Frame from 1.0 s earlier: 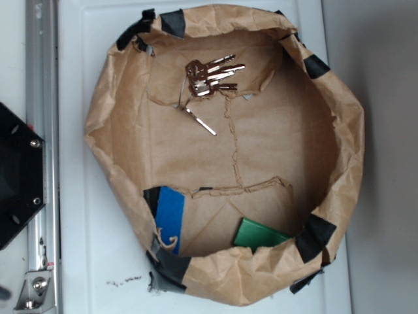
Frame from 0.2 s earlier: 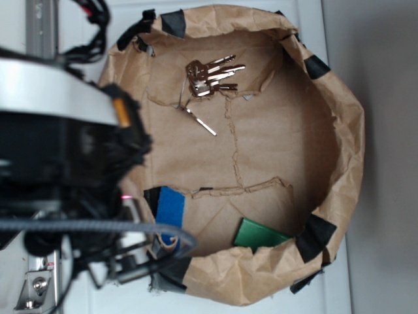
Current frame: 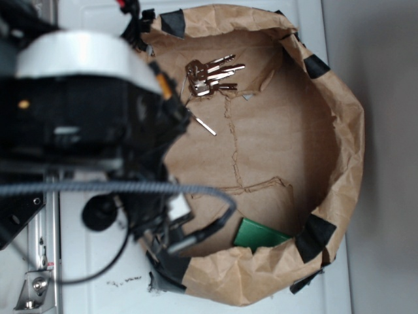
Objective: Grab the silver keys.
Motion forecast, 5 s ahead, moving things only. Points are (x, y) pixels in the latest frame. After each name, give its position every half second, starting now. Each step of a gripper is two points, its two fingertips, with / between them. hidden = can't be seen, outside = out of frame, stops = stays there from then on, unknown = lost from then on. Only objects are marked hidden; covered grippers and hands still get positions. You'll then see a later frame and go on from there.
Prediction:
robot's right gripper: (119, 141)/(146, 224) (173, 115)/(220, 175) (191, 127)/(241, 174) (191, 109)/(239, 153) (171, 95)/(216, 139) (166, 93)/(212, 137) (166, 93)/(212, 137) (165, 87)/(208, 133) (158, 73)/(197, 120) (162, 82)/(202, 126) (170, 90)/(210, 131)

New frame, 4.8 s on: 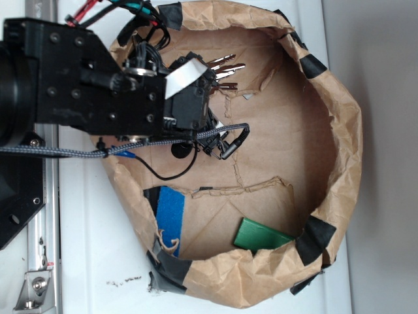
silver keys on a ring: (208, 83) (208, 83) (210, 83) (213, 83) (216, 84) (225, 93) hidden hidden hidden hidden hidden
robot's right gripper: (169, 89)/(209, 131) (175, 96)/(215, 135) (185, 102)/(222, 135) (193, 109)/(214, 127) (196, 110)/(210, 122) (206, 113)/(219, 123) (209, 112)/(221, 122) (210, 103)/(224, 117) (200, 124)/(210, 141) (209, 133)/(218, 150) (210, 146)/(217, 164)

